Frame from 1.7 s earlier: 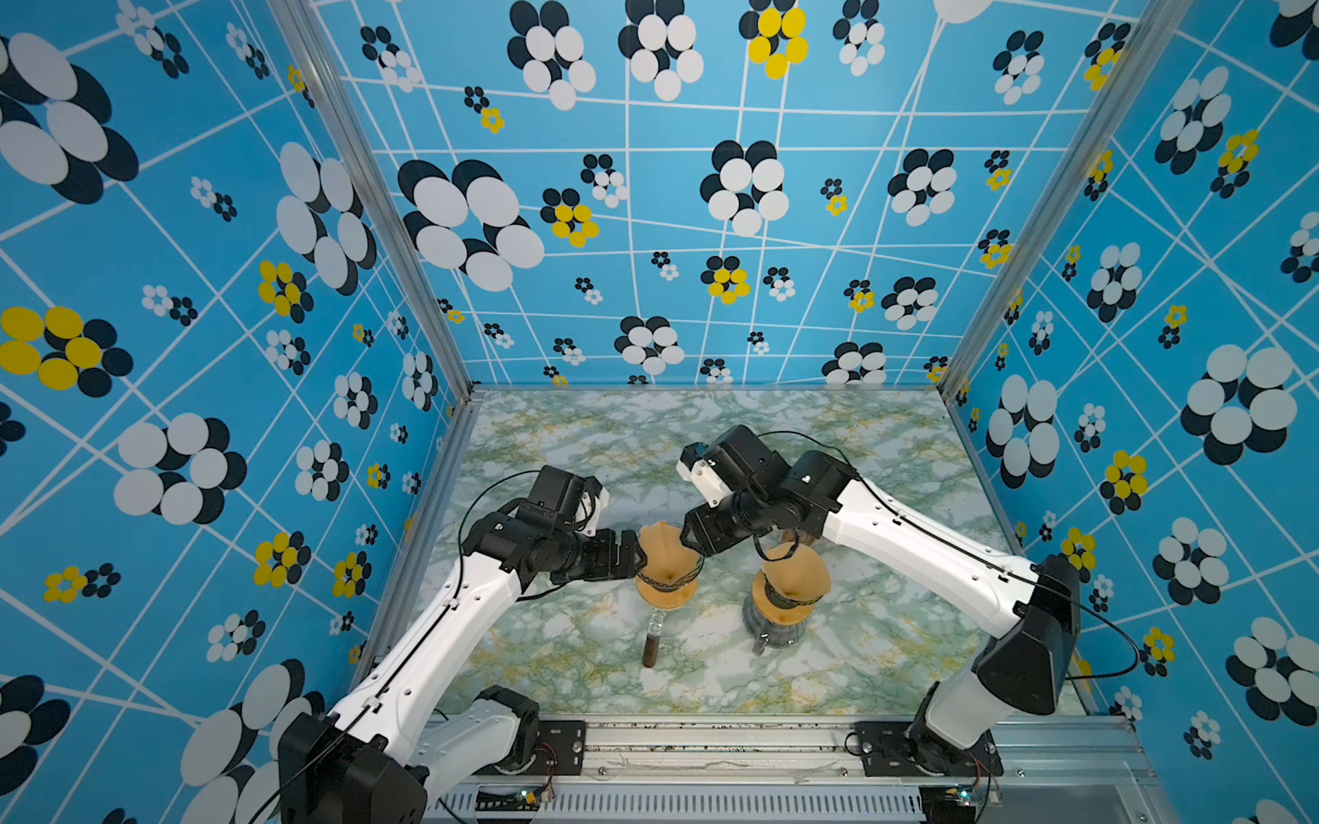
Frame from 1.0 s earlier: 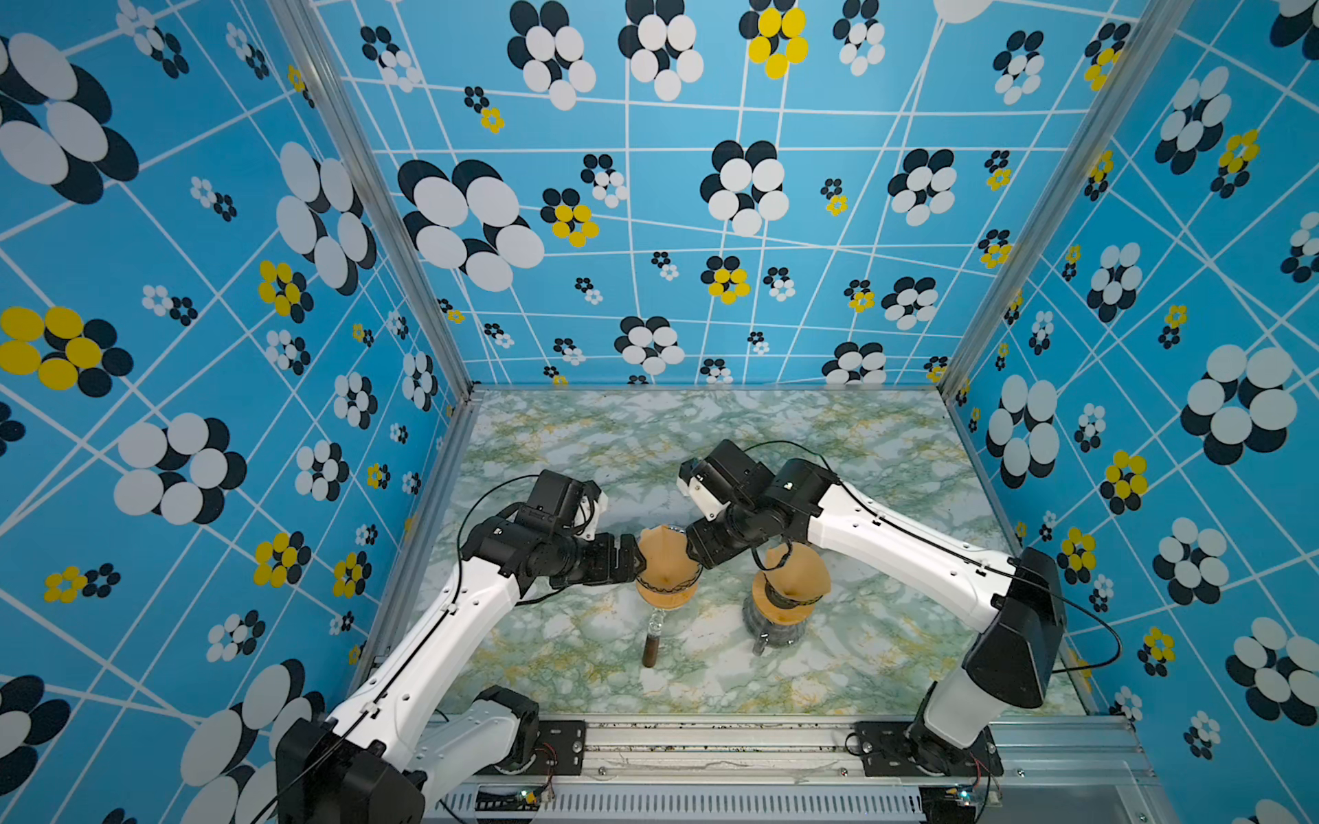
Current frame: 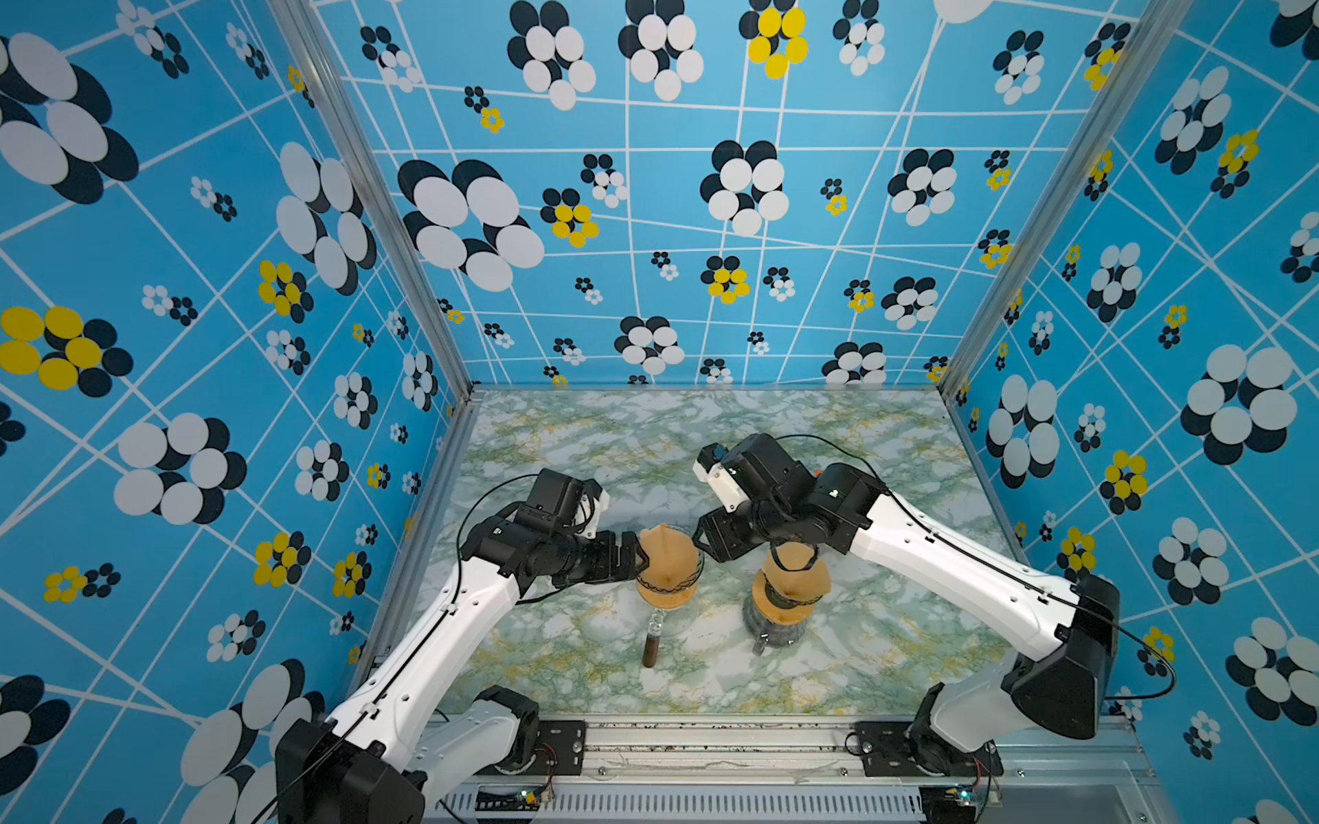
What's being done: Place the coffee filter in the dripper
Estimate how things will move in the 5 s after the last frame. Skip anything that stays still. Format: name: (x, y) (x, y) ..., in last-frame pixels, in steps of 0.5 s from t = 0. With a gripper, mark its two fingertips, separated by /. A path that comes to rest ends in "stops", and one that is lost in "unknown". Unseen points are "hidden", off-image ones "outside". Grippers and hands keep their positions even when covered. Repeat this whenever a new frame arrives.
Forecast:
robot's left gripper: (598, 570)/(648, 563) (596, 553)/(644, 550) (583, 530)/(633, 536) (567, 506)/(620, 504) (533, 481)/(585, 470) (525, 504)/(576, 502) (527, 496)/(577, 496) stops
robot's right gripper: (695, 541)/(721, 528) (716, 550)/(740, 535) (726, 565)/(767, 540) (767, 548)/(815, 528) (796, 538)/(848, 524) (811, 531)/(868, 520) (846, 512)/(903, 520) (886, 514)/(939, 532) (879, 502)/(931, 514) (863, 498)/(912, 506) (852, 495)/(900, 496)

